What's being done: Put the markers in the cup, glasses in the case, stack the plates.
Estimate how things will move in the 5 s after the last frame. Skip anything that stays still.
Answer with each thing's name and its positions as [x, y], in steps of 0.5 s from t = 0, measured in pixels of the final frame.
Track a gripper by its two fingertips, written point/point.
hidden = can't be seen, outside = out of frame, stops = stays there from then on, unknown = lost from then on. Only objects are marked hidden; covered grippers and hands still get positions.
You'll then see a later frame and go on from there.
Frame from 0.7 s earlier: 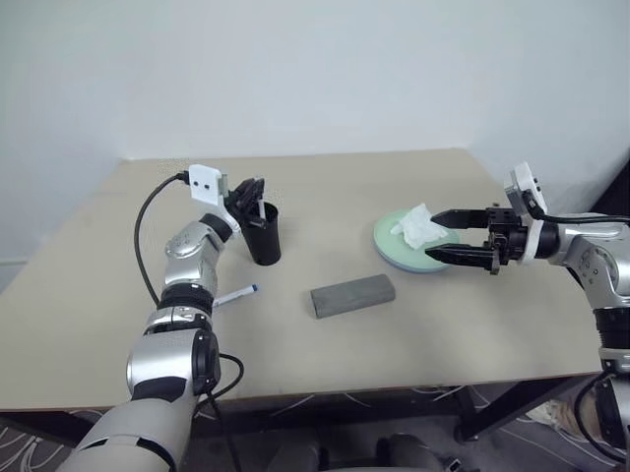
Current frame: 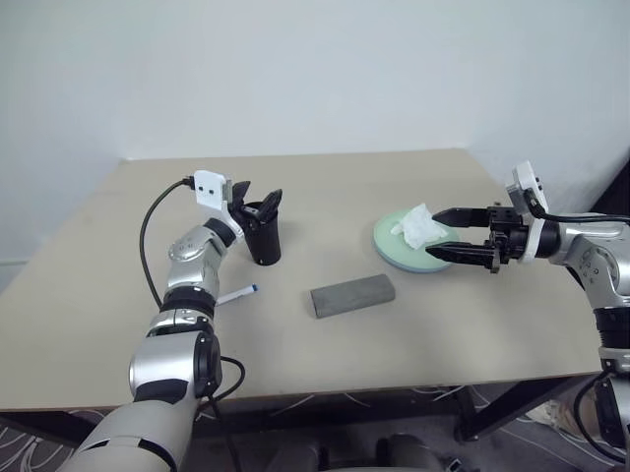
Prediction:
white marker with blue cap: [220, 300] [220, 300] [220, 300] [220, 300] [220, 301] [231, 293] [287, 231] [278, 164] [260, 163] [255, 185] [257, 201]
left gripper: [250, 181]/[282, 190] [248, 215]/[265, 242] [243, 252]/[251, 286] [245, 273]/[252, 302] [242, 285]/[246, 299] [252, 279]/[255, 287] [299, 210]/[303, 217] [278, 137]/[287, 141] [254, 137]/[265, 140] [248, 160]/[259, 162] [251, 178]/[261, 179]

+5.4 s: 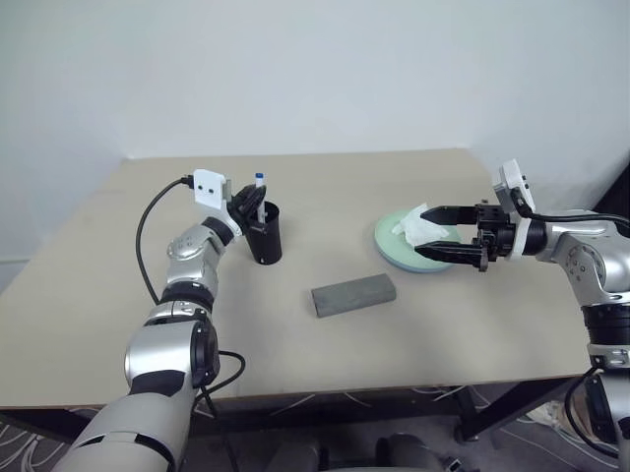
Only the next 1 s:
white marker with blue cap: [262, 208] [262, 222] [262, 235]
left gripper: [255, 185]/[266, 187] [238, 182]/[258, 196] [220, 179]/[250, 205]

